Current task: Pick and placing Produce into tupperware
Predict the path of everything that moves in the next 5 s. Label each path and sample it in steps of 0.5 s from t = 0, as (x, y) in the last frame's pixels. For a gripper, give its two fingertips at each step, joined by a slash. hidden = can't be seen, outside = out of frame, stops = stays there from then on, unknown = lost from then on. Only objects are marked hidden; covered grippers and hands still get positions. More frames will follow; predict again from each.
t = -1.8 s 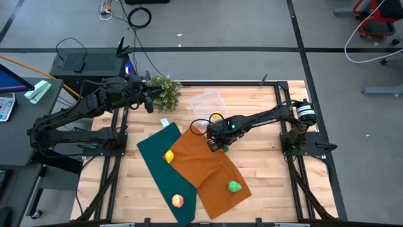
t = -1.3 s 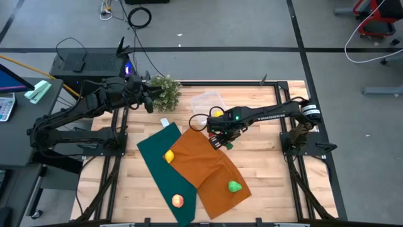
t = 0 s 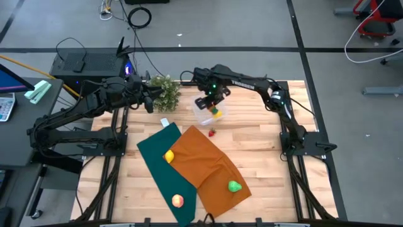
robot's left gripper: (162, 87)/(164, 90) (162, 87)/(164, 90) (162, 87)/(164, 90) (162, 87)/(164, 90) (162, 87)/(164, 90) (162, 88)/(164, 90) (162, 88)/(164, 90) (162, 88)/(164, 90) (162, 87)/(164, 90) (162, 94)/(164, 96) (161, 96)/(163, 99)
robot's right gripper: (209, 108)/(213, 106) (206, 105)/(210, 103) (207, 108)/(211, 106) (208, 109)/(211, 107) (207, 110)/(212, 107) (212, 114)/(218, 110) (232, 145)/(239, 143) (253, 184)/(259, 181) (262, 196)/(263, 188) (264, 197)/(264, 188) (258, 194)/(257, 186)

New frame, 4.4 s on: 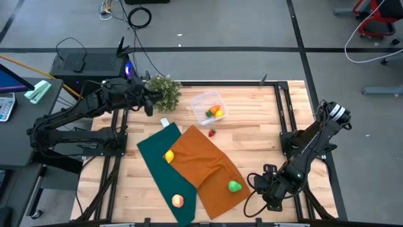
robot's right gripper: (264, 197)/(264, 188) (261, 195)/(261, 187) (241, 189)/(241, 181) (232, 189)/(232, 181) (232, 193)/(233, 179) (232, 193)/(233, 179) (233, 193)/(234, 179) (233, 193)/(235, 179) (232, 191)/(233, 180) (233, 192)/(234, 184) (230, 187)/(231, 179)

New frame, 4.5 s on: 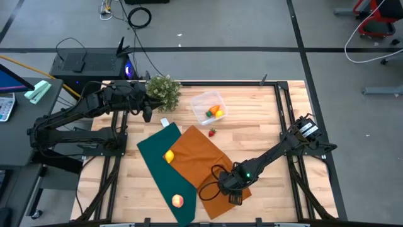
green toy pear: hidden hidden hidden (220, 129) (218, 120) hidden (211, 100) stops
robot's right gripper: (233, 192)/(234, 184) (230, 187)/(231, 179) (217, 159)/(219, 152) (214, 133)/(218, 127) (211, 122)/(215, 117) (210, 115)/(213, 109) (207, 105)/(209, 99) stops

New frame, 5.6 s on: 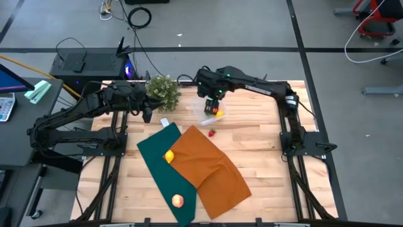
robot's left gripper: (161, 101)/(163, 104) (157, 111)/(158, 114) (159, 129)/(161, 131) (176, 156)/(178, 158) (172, 153)/(174, 153) (164, 152)/(170, 154) (163, 150)/(175, 153) (167, 153)/(179, 157) stops
robot's right gripper: (210, 104)/(213, 95) (221, 127)/(225, 118) (240, 160)/(246, 152) (250, 177)/(254, 168) (256, 181)/(260, 172) (252, 178)/(257, 169) stops

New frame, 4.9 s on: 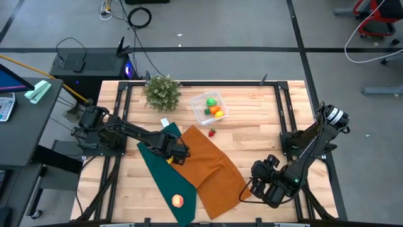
yellow toy lemon: (170, 158) (170, 158) (171, 158) (171, 158) (173, 158) (173, 158) (173, 158) (173, 159) (174, 159) (184, 155) hidden
robot's left gripper: (166, 155)/(177, 159) (166, 155)/(176, 160) (168, 156)/(177, 160) (169, 156)/(177, 160) (174, 155)/(178, 157) (171, 154)/(180, 158) (171, 155)/(182, 160) (172, 157)/(181, 161) (173, 157)/(181, 161) (184, 153)/(191, 157) (198, 132)/(204, 136)

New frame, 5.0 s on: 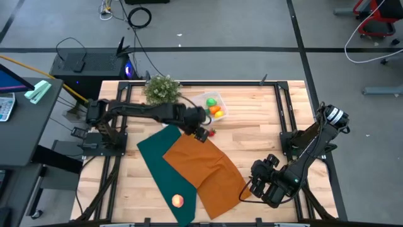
robot's left gripper: (198, 132)/(204, 136) (206, 111)/(212, 115) (214, 108)/(220, 113) (203, 103)/(208, 109) (202, 107)/(206, 113) (202, 107)/(206, 113) (201, 106)/(206, 112) (200, 104)/(204, 110) (198, 107)/(202, 114) (202, 104)/(207, 113) (207, 106)/(214, 115)

